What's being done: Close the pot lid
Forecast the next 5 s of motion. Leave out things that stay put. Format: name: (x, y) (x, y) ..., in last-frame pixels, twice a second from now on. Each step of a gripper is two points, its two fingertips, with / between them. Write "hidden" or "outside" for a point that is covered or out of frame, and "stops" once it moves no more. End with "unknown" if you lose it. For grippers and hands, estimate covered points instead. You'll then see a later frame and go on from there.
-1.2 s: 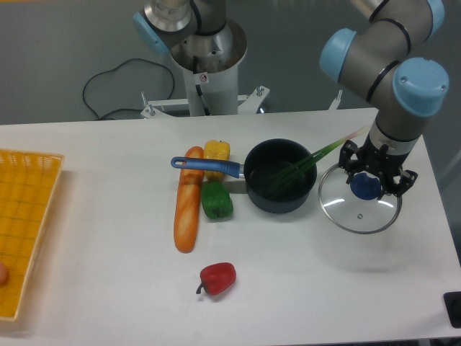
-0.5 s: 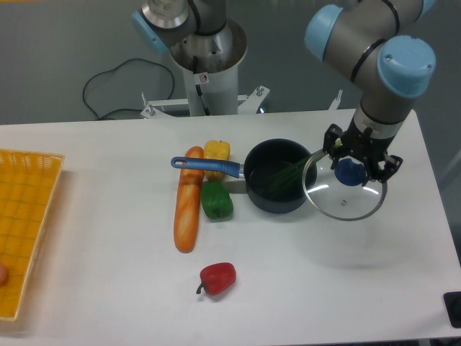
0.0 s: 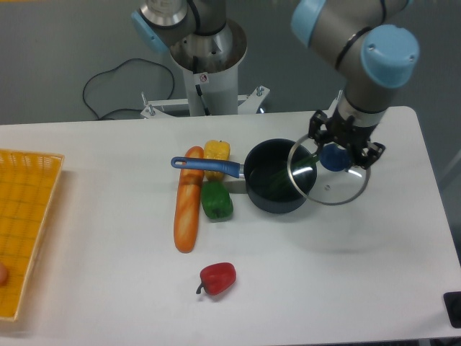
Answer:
glass lid with blue knob: (329, 169) (310, 161) (304, 162) (297, 162) (291, 164) (289, 168) stops
gripper: (345, 165)/(326, 154) (322, 158)/(304, 146) (318, 164)/(300, 154) (307, 156)/(290, 146) (301, 160)/(284, 150) (298, 163)/(282, 154) (296, 165)/(279, 154) (296, 165)/(279, 154) (294, 166)/(276, 156) (296, 169)/(271, 154) (299, 169)/(271, 152)

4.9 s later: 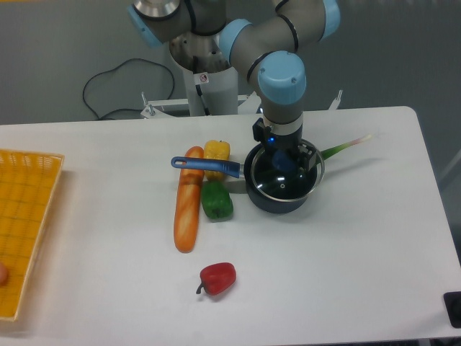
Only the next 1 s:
gripper: (299, 169)/(271, 153) (302, 170)/(271, 151) (323, 169)/(288, 151)

